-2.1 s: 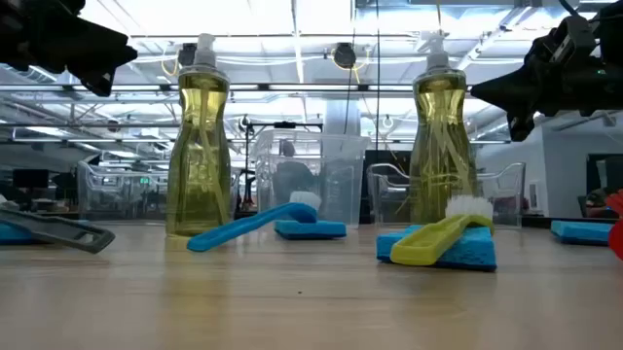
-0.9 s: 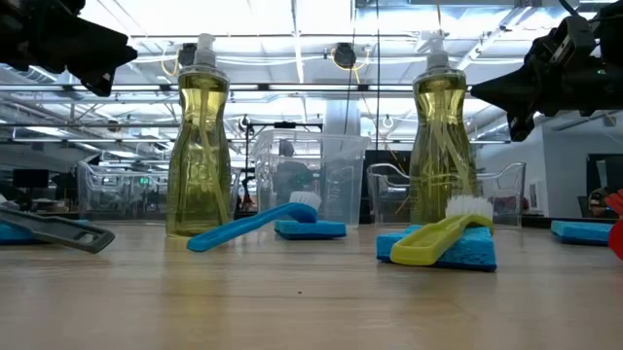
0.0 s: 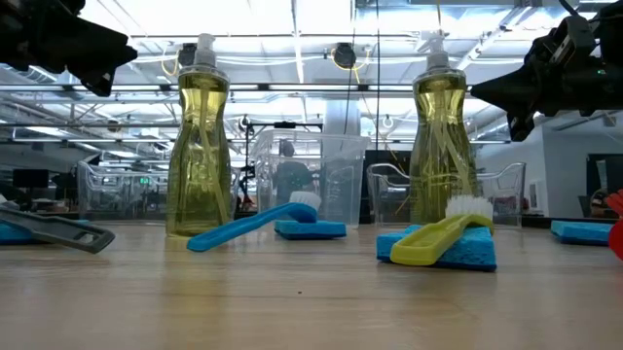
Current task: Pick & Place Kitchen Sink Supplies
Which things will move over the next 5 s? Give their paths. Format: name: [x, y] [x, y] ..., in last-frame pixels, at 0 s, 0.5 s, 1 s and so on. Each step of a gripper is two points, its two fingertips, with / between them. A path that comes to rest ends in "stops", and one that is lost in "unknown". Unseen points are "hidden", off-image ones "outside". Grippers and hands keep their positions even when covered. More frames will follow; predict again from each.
robot's left gripper: [139, 52]/[127, 40] [139, 52]/[127, 41] [139, 52]/[127, 41] [139, 52]/[127, 40] [139, 51]/[127, 39] [139, 51]/[127, 39] [140, 44]/[128, 31] [140, 35]/[129, 21] stops
robot's right gripper: [472, 113]/[472, 114] [472, 113]/[472, 114] [472, 113]/[472, 113] [472, 112]/[472, 113] [472, 112]/[472, 113] [472, 99]/[472, 100] [481, 19]/[473, 38] [455, 28]/[440, 56] [457, 43]/[440, 73] [443, 49]/[425, 80] [430, 49]/[413, 78]

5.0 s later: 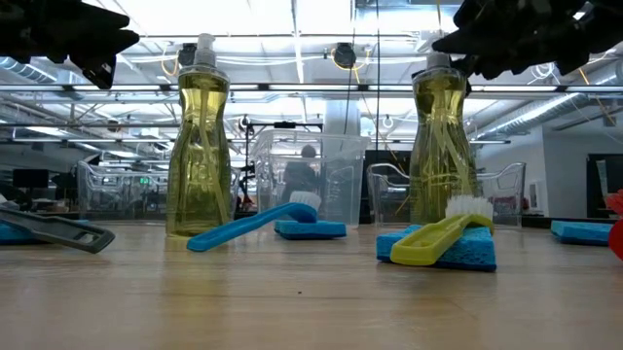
yellow soap pump bottle: [442, 141] [442, 141] [439, 141] [432, 126] [414, 58] [388, 40] [379, 29] [375, 16] [377, 23] [367, 31] [363, 36]
robot's left gripper: [140, 36]/[129, 22] [140, 36]/[129, 22] [140, 36]/[129, 21] [140, 32]/[130, 13] outside outside outside outside outside [366, 8]/outside [366, 9]/outside
robot's right gripper: [430, 49]/[413, 78] [425, 58]/[413, 79] [415, 51]/[410, 61] [408, 30]/[404, 41] outside outside outside outside outside outside outside

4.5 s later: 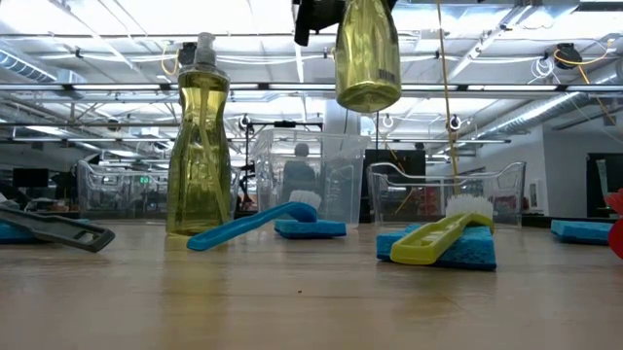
yellow soap pump bottle: [367, 31] [363, 36] [359, 40] [343, 43] [308, 55] [294, 94] [288, 121] [282, 138] [279, 144] [279, 149] [279, 155]
robot's left gripper: [366, 8]/outside [366, 9]/outside [359, 19]/outside [344, 21]/[359, 2] [298, 30]/[317, 21] [287, 74]/[307, 68] [282, 102]/[303, 100] [273, 120]/[293, 118] [273, 121]/[294, 120] [268, 126]/[294, 125] [269, 124]/[296, 125]

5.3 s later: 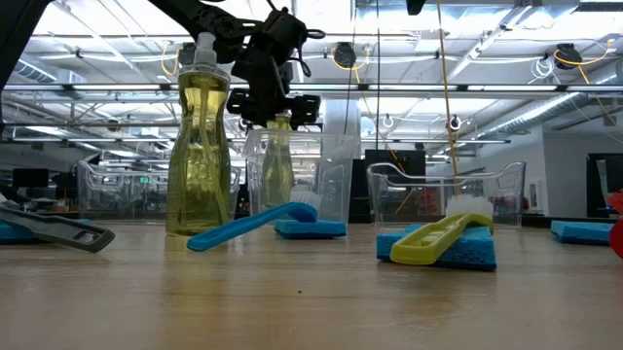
robot's left gripper: [270, 123]/[296, 126] [270, 121]/[296, 127] [270, 117]/[297, 126] [269, 107]/[294, 122] [265, 102]/[288, 120] [259, 95]/[281, 116] [254, 66]/[279, 84] outside/[283, 2] outside outside [176, 15]/outside

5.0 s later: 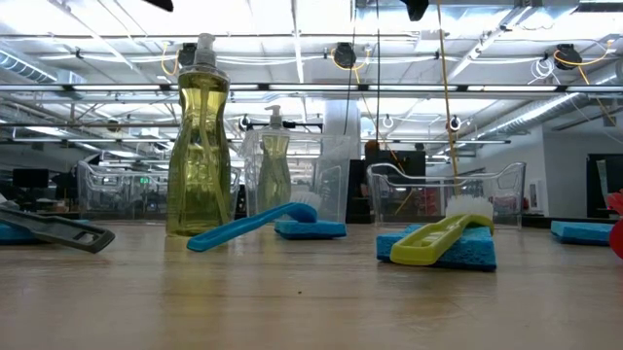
yellow soap pump bottle: [201, 142] [201, 142] [201, 142] [201, 142] [202, 142] [223, 116] [256, 74] [300, 33] [318, 16] stops
robot's left gripper: [176, 15]/outside [181, 51]/[206, 34] [195, 64]/[224, 55] [203, 82]/[234, 74] [217, 84]/[240, 78] [228, 78]/[238, 75] [265, 7]/outside outside outside outside outside
robot's right gripper: outside outside outside outside outside outside outside outside outside outside outside/[288, 10]

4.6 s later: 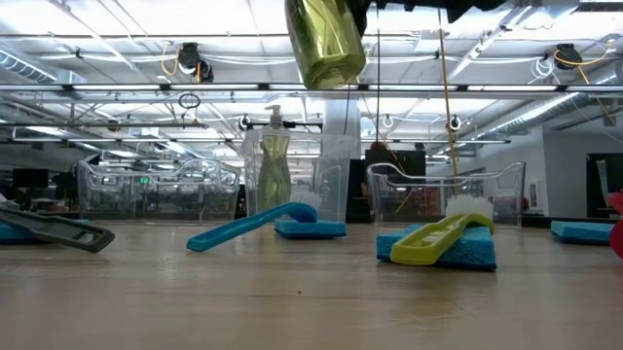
yellow soap pump bottle: [318, 14] [319, 17] [320, 21] [322, 28] [322, 43] [322, 60] [317, 84] [310, 104] [298, 117] [299, 135] [302, 142]
robot's right gripper: outside outside/[288, 11] outside/[290, 3] outside/[292, 7] [304, 12]/[307, 27] [314, 27]/[320, 37] [304, 60]/[313, 67] [300, 82]/[311, 87] [284, 96]/[295, 98] [286, 113]/[298, 115] [288, 122]/[301, 124]

